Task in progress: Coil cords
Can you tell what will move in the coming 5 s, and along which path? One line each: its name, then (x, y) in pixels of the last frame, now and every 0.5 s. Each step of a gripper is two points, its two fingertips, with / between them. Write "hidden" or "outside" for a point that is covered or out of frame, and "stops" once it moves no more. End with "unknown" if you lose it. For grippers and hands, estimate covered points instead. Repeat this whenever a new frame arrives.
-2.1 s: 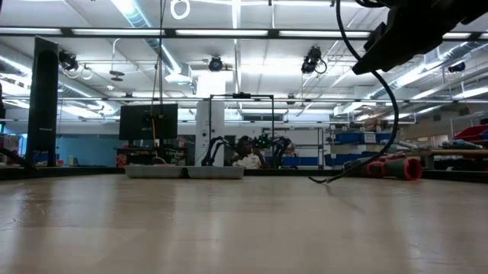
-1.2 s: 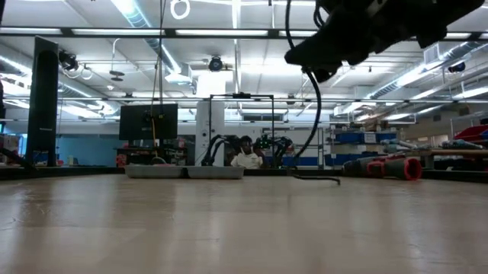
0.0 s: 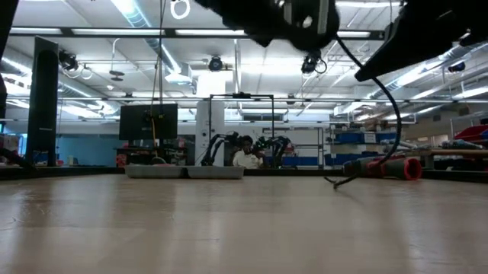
black cord: (383, 95) (377, 94) (371, 94) (365, 95) (358, 103) (388, 103) (414, 103) (424, 107) (435, 111) (440, 113) (435, 113)
robot's left gripper: (293, 37)/(293, 37) (257, 72)/(257, 72) (269, 7)/(269, 7) outside outside outside outside outside outside outside outside
robot's right gripper: (357, 77)/(357, 77) (374, 71)/(374, 71) (391, 103)/(390, 103) (332, 73)/(331, 73) (352, 91)/(347, 96) (394, 4)/(377, 28) outside outside outside outside outside

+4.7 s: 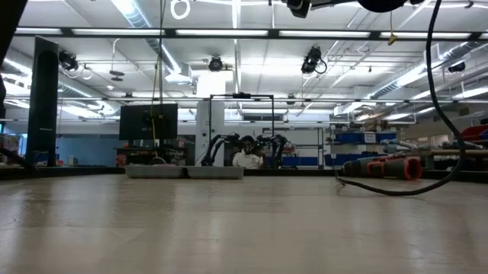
black cord: (438, 113) (433, 113) (425, 111) (411, 113) (409, 115) (403, 117) (380, 111) (356, 105) (342, 104) (333, 106) (329, 107)
black spool with white labels: (381, 0) hidden (348, 0) (325, 2) (316, 6) (302, 10) (278, 6) (255, 2) hidden hidden hidden
robot's left gripper: outside outside outside outside outside outside outside (210, 5)/(210, 4) (276, 25)/(277, 22) (281, 53)/(289, 40) (295, 39)/(303, 25)
robot's right gripper: outside outside outside outside outside (310, 14)/(310, 14) (268, 8)/(268, 8) (255, 15)/(255, 15) outside outside outside

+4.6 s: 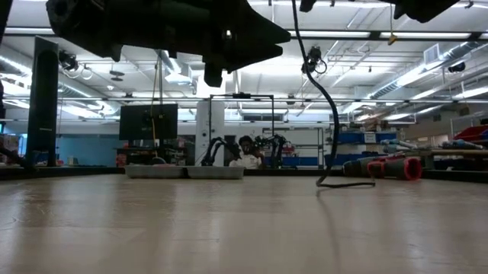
black cord: (331, 107) (328, 107) (325, 108) (323, 108) (323, 108) (301, 110) (264, 113) (234, 120) (220, 112) (215, 106) (208, 100)
black spool with white labels: hidden hidden hidden hidden hidden hidden hidden hidden (276, 0) (275, 7) (276, 13)
robot's left gripper: (282, 52)/(289, 39) (298, 38)/(306, 24) (293, 56)/(303, 46) (301, 46)/(310, 34) (301, 37)/(310, 25) (308, 30)/(308, 30) (267, 23)/(267, 23) (254, 30)/(254, 30) (245, 13)/(245, 13) outside outside
robot's right gripper: outside outside outside outside outside outside outside outside outside (287, 5)/(287, 5) (287, 26)/(287, 26)

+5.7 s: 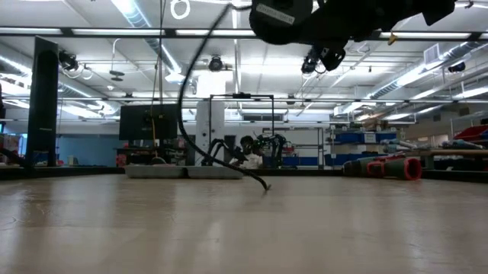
black cord: (191, 90) (185, 96) (211, 98) (259, 107) (269, 136) (274, 148) (276, 145) (278, 143) (276, 142) (276, 142) (262, 132)
black spool with white labels: (280, 15) (278, 27) (276, 36) (273, 42) (273, 48) (278, 42) (295, 34) (315, 26) (311, 21) (310, 21) (314, 26)
robot's left gripper: outside (267, 13)/(267, 12) (278, 16)/(278, 16) (290, 7)/(291, 8) (294, 11)/(295, 13) (275, 8)/(276, 7) (286, 40)/(289, 36) (275, 103)/(279, 100) (256, 125)/(263, 125) (246, 154)/(253, 159) (238, 157)/(239, 157)
robot's right gripper: (289, 37)/(289, 37) (288, 58)/(288, 58) (287, 57)/(287, 57) (285, 61)/(285, 61) (286, 65)/(286, 65) (289, 69)/(289, 69) (322, 51)/(322, 51) (328, 46)/(328, 46) (323, 39)/(323, 39) stops

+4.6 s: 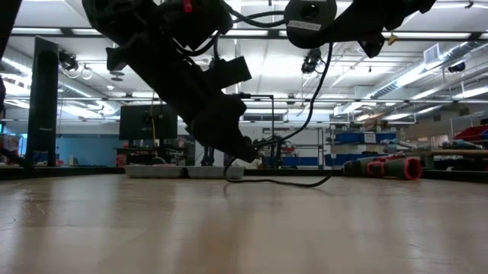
black cord: (276, 142) (259, 131) (241, 107) (237, 67) (240, 50) (253, 38) (261, 34) (266, 45) (267, 49) (265, 49) (263, 53)
black spool with white labels: (310, 21) (314, 27) (321, 36) (326, 51) (331, 62) (324, 63) (306, 67) (292, 87) (272, 82) (259, 76) (249, 94)
robot's left gripper: (246, 155)/(252, 159) (235, 152)/(235, 152) (213, 87)/(213, 87) (223, 30)/(223, 30) (222, 6)/(222, 6) outside outside outside stops
robot's right gripper: (322, 38)/(322, 38) (325, 41)/(325, 41) (333, 55)/(333, 55) (340, 68)/(340, 68) (346, 77)/(346, 77) (340, 70)/(340, 70) (322, 89)/(322, 89) (308, 102)/(308, 102) (284, 99)/(284, 99) (275, 93)/(275, 93) (262, 117)/(262, 117)

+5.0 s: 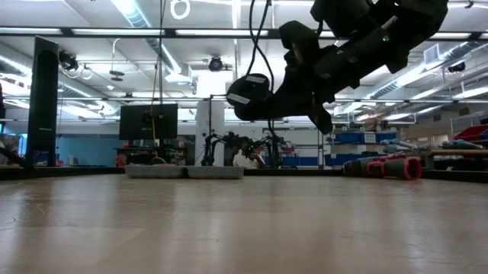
black cord: (263, 53) (265, 51) (267, 48) (266, 33) (260, 31) (253, 33) (246, 35) (235, 41) (236, 40) (244, 40) (263, 49)
black spool with white labels: (249, 95) (248, 90) (247, 84) (247, 62) (249, 46) (251, 33) (253, 24) (253, 31) (257, 36) (270, 47) (280, 63)
robot's left gripper: outside (273, 9)/(273, 9) outside outside (255, 23)/(255, 23) (258, 33)/(258, 33) (234, 69)/(234, 69) (203, 75)/(203, 75) (202, 63)/(202, 63) (221, 50)/(221, 50) (262, 42)/(262, 42)
robot's right gripper: (261, 116)/(261, 116) (257, 108)/(257, 108) (256, 105)/(256, 105) (255, 80)/(255, 80) (257, 56)/(257, 56) (258, 43)/(258, 43) (258, 43)/(258, 43) (259, 48)/(259, 48) (266, 61)/(266, 61) (282, 69)/(282, 69) (292, 84)/(292, 84)

